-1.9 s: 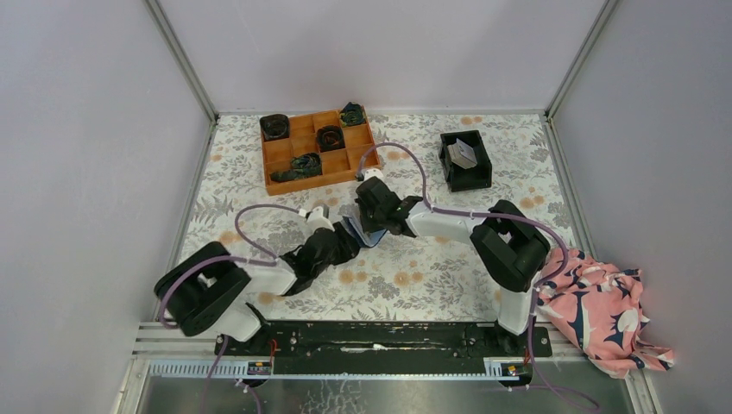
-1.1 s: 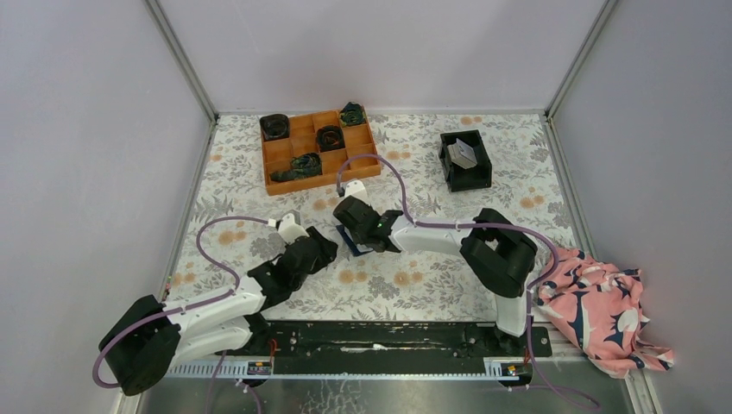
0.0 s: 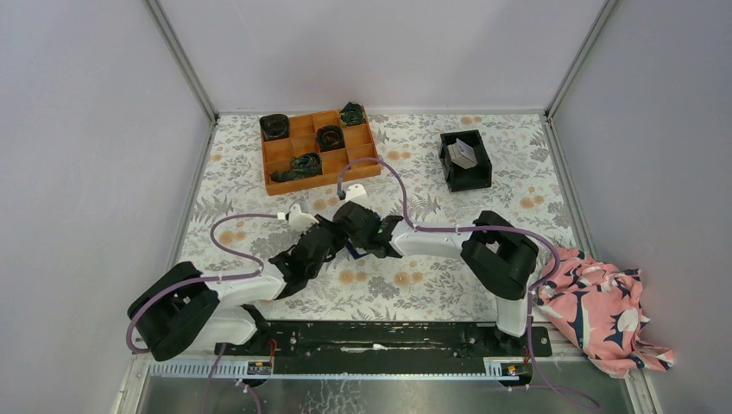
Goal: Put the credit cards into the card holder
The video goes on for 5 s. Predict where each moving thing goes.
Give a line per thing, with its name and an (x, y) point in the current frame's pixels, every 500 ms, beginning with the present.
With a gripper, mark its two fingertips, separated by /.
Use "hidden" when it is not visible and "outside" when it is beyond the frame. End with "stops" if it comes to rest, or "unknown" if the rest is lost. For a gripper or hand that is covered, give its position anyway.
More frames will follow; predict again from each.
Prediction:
blue card holder: (358, 240) (358, 241) (359, 244) (361, 246) (363, 248) (365, 250) (368, 250) (376, 247) (380, 244) stops
robot's left gripper: (348, 226)/(348, 225) (350, 226)/(350, 226) (352, 226)/(353, 226) (351, 230)/(352, 230) (349, 239)/(350, 238) (353, 244)/(354, 243) (357, 252)/(358, 252) stops
robot's right gripper: (359, 232)/(359, 232) (359, 232)/(359, 232) (361, 232)/(361, 232) (363, 235)/(363, 235) (366, 238)/(366, 238) (369, 239)/(369, 239) (371, 238)/(371, 238) (383, 236)/(383, 236) (382, 238)/(382, 238) (384, 240)/(384, 240) (389, 239)/(389, 239)

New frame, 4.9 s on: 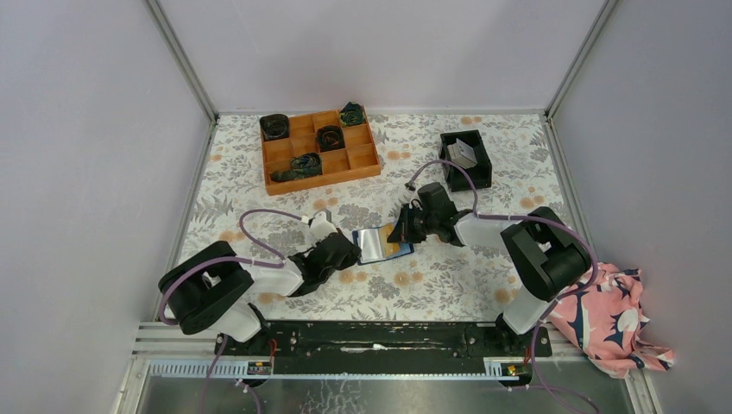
robot's left gripper: (359, 249)/(359, 249) (360, 250)/(360, 250) (351, 252)/(351, 252) (369, 235)/(371, 234) (378, 248)/(379, 247) (373, 247)/(376, 244) (373, 245)/(376, 241) (372, 245)/(376, 241) (372, 241)/(374, 239) stops

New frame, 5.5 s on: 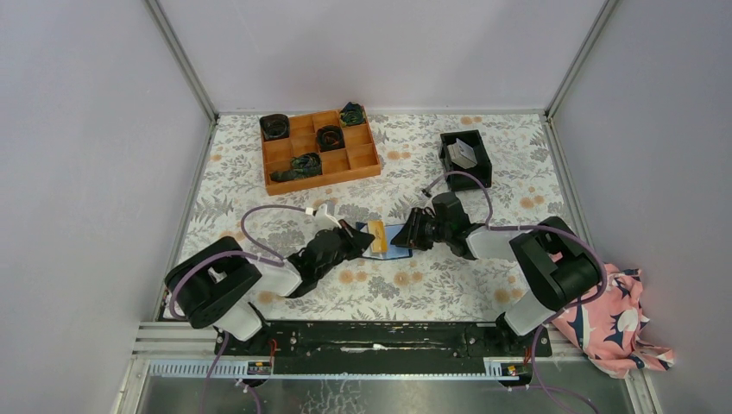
robot's right gripper: (392, 241)/(396, 243) (396, 241)/(400, 242) (399, 240)/(403, 241) (408, 238)/(412, 238) stops

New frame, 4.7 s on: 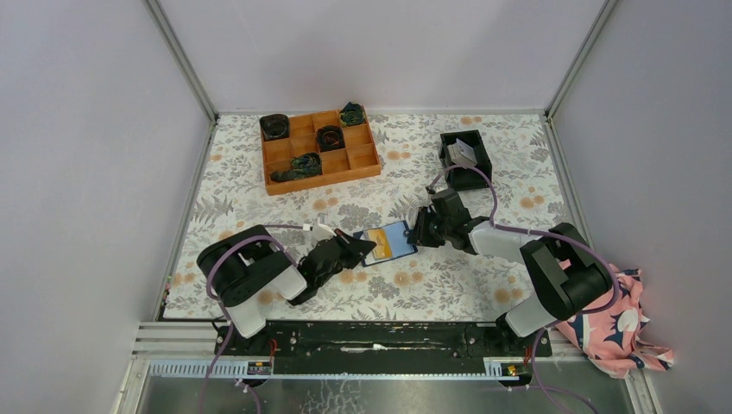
gold credit card: (380, 244) (379, 244) (379, 244) (379, 245) (380, 242) (381, 241) (386, 241) (390, 240) stops
robot's left gripper: (373, 241)/(373, 241) (374, 242)/(374, 242) (375, 244)/(375, 244) (371, 243)/(371, 243) (374, 241)/(374, 241) (377, 241)/(377, 241) (381, 242)/(381, 242) (388, 239)/(390, 238) (378, 241)/(388, 236) (367, 243)/(378, 239) (360, 243)/(367, 240)

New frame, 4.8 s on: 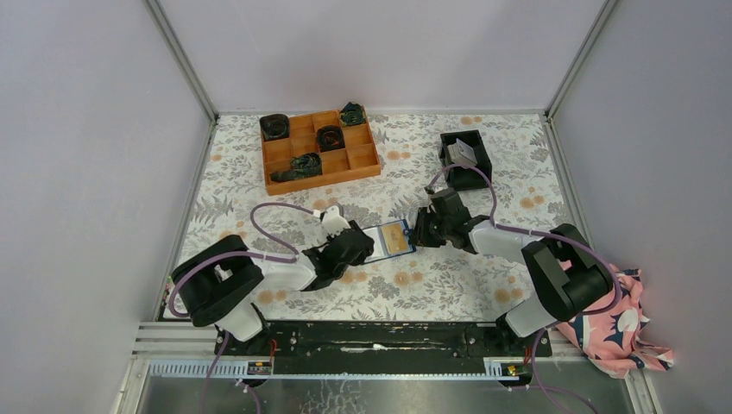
robot's left gripper: (363, 243)/(372, 239) (355, 243)/(363, 239) (357, 217)/(372, 212) (356, 206)/(371, 200) (357, 205)/(372, 199) (358, 207)/(373, 200) stops
robot's right gripper: (410, 241)/(413, 241) (412, 231)/(416, 231) (424, 152)/(437, 153) (451, 140)/(465, 143) (457, 142)/(471, 145) (454, 146)/(465, 150) (451, 146)/(460, 149) (449, 145)/(456, 148) (448, 143)/(453, 145) (455, 140)/(456, 141) (464, 156)/(464, 156)

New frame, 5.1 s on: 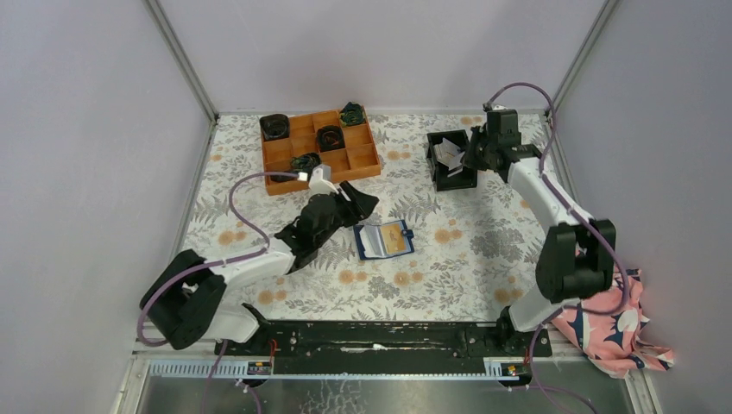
white card with black stripe: (455, 164) (423, 215) (402, 244) (395, 253) (393, 252) (391, 240) (389, 229) (389, 229) (389, 230) (392, 229) (401, 227)
robot's left gripper: (363, 202)/(376, 197) (378, 208)/(389, 209) (394, 226)/(401, 232) (398, 243)/(400, 246) (396, 243)/(396, 243) (387, 226)/(387, 226) (383, 218)/(383, 218) (382, 222)/(382, 222) (386, 222)/(386, 222) (381, 228)/(383, 225) (382, 229)/(386, 225)
robot's right gripper: (462, 160)/(462, 160) (425, 214)/(425, 214) (414, 241)/(414, 241) (408, 244)/(408, 244) (407, 242)/(410, 241) (407, 236)/(413, 236) (403, 230)/(408, 230) (398, 230)/(402, 230) (393, 231)/(395, 232) (393, 235)/(393, 235) (406, 228)/(406, 228)

